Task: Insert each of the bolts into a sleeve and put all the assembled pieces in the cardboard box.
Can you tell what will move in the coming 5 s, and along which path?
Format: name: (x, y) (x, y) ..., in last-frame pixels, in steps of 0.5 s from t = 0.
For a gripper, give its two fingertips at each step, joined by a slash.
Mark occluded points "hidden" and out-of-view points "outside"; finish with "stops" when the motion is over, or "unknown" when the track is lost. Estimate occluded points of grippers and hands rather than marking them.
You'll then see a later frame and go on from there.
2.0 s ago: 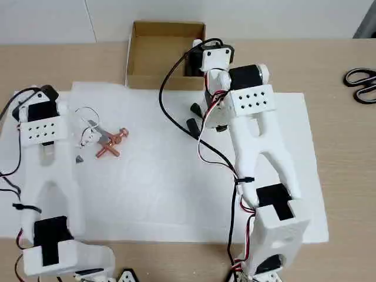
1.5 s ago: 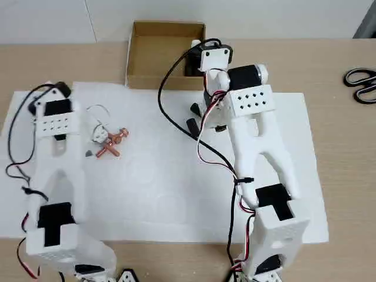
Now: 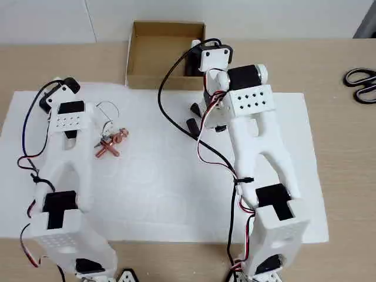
copper bolt: (106, 146) (103, 146) (100, 142) (97, 118) (94, 94) (102, 87) (125, 123) (136, 161) (136, 158) (135, 155) (135, 152)
left gripper: (103, 136)/(95, 147) (102, 138)/(94, 147) (100, 135)/(94, 142) (95, 113)/(96, 116) (90, 91)/(98, 91) (97, 87)/(109, 83) (121, 120)/(131, 118) (134, 152)/(143, 154) (133, 152)/(143, 155) (134, 146)/(144, 148) (134, 140)/(144, 142)
right gripper: (204, 106)/(216, 104) (204, 106)/(216, 104) (206, 108)/(219, 105) (216, 114)/(232, 110) (225, 120)/(244, 115) (229, 129)/(249, 124) (226, 138)/(244, 133) stops

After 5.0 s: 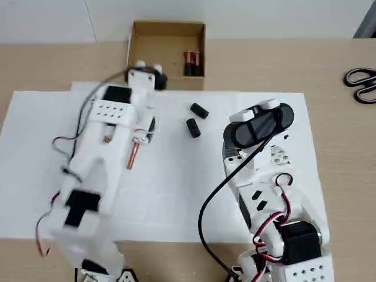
copper bolt: (135, 152) (158, 137) (182, 122) (196, 115) (197, 120) (198, 126) (199, 132) (199, 137) (203, 142) (203, 143) hidden
left gripper: (134, 140)/(144, 142) (153, 126)/(164, 126) (172, 112)/(183, 111) (184, 106)/(196, 104) (186, 112)/(198, 110) (188, 117)/(200, 116) (189, 124)/(201, 123) (190, 130)/(202, 130) (194, 136)/(206, 136) (194, 136)/(207, 137) (194, 141)/(208, 145)
right gripper: (226, 139)/(244, 134) (220, 146)/(238, 140) (214, 152)/(232, 145) (209, 156)/(226, 149) (204, 157)/(221, 149) (199, 157)/(216, 150) stops

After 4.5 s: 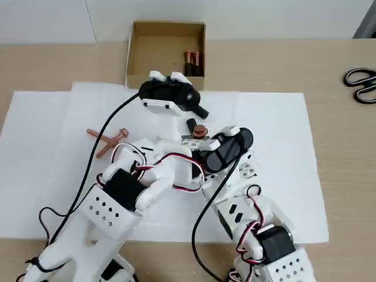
copper bolt: (203, 143) hidden (210, 156) (227, 152) hidden hidden hidden hidden (162, 58) (165, 59) (176, 61)
black sleeve: hidden hidden hidden hidden hidden hidden hidden hidden (160, 64) (163, 65) (173, 67)
copper bolt with black sleeve: (189, 63) (189, 63) (189, 63) (189, 63) hidden hidden hidden hidden (180, 67) (181, 67) (184, 66)
left gripper: (194, 136)/(207, 137) (194, 141)/(208, 145) (172, 138)/(194, 139) (140, 156)/(170, 156) (125, 159)/(154, 158) (110, 161)/(138, 159) (99, 163)/(125, 160) stops
right gripper: (199, 157)/(216, 150) (197, 157)/(213, 150) (202, 161)/(219, 154) (218, 158)/(236, 153) (204, 121)/(219, 116) (189, 85)/(203, 80) (179, 55)/(192, 50) (182, 54)/(200, 47) (195, 58)/(216, 52) (205, 80)/(226, 76) (196, 102)/(216, 97)

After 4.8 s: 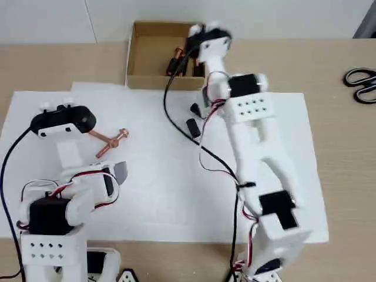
left gripper: (99, 163)/(126, 162) (99, 163)/(126, 162) (99, 163)/(126, 162) (99, 163)/(126, 162) (99, 163)/(126, 162) (99, 163)/(126, 161) (99, 163)/(126, 161) (99, 163)/(126, 161) (91, 155)/(122, 157) (92, 132)/(109, 144) (95, 127)/(104, 141)
right gripper: (200, 96)/(221, 91) (189, 110)/(209, 106) (180, 122)/(199, 118) (182, 119)/(201, 115) (187, 117)/(205, 113) (196, 122)/(211, 119) (196, 126)/(209, 123) (196, 126)/(207, 124) (198, 124)/(210, 122) (216, 123)/(228, 121) (221, 125)/(233, 123)

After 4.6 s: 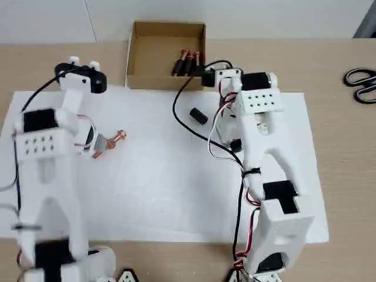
copper bolt: (100, 139) (101, 138) (102, 137) (103, 134) (111, 129) (110, 137) (104, 163) (113, 178) (114, 179) (115, 178) hidden
left gripper: (93, 127)/(106, 141) (96, 127)/(103, 141) (99, 127)/(100, 141) (102, 127)/(99, 138) (107, 123)/(105, 134) (106, 131)/(105, 142) (99, 158)/(98, 168) (107, 173)/(109, 187) (111, 175)/(115, 189) (115, 172)/(119, 182) (119, 169)/(123, 178)
right gripper: (220, 122)/(233, 120) (221, 126)/(233, 124) (221, 129)/(233, 128) stops

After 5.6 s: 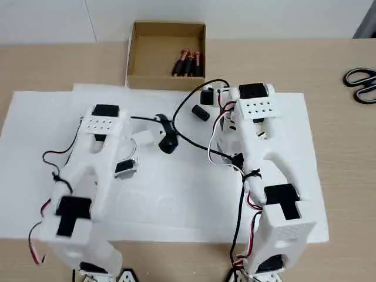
copper bolt: hidden hidden (88, 130) (85, 121) (120, 110) (155, 115) (178, 122) (187, 127) (190, 133) (192, 139) (193, 145)
black sleeve: hidden hidden hidden (265, 120) (233, 138) (210, 146) (198, 152) (194, 155) (194, 155) hidden hidden
left gripper: (124, 166)/(127, 175) (117, 156)/(122, 166) (83, 129)/(93, 132) (74, 113)/(87, 111) (105, 99)/(119, 95) (141, 102)/(155, 99) (166, 109)/(179, 107) (176, 115)/(189, 114) (180, 121)/(193, 121) (182, 128)/(195, 128) (185, 135)/(197, 136)
right gripper: (222, 132)/(234, 130) (223, 127)/(236, 125) (251, 122)/(269, 119) (254, 123)/(274, 120) (223, 139)/(241, 135) (201, 147)/(219, 142) (190, 154)/(206, 147) (186, 157)/(202, 149) stops

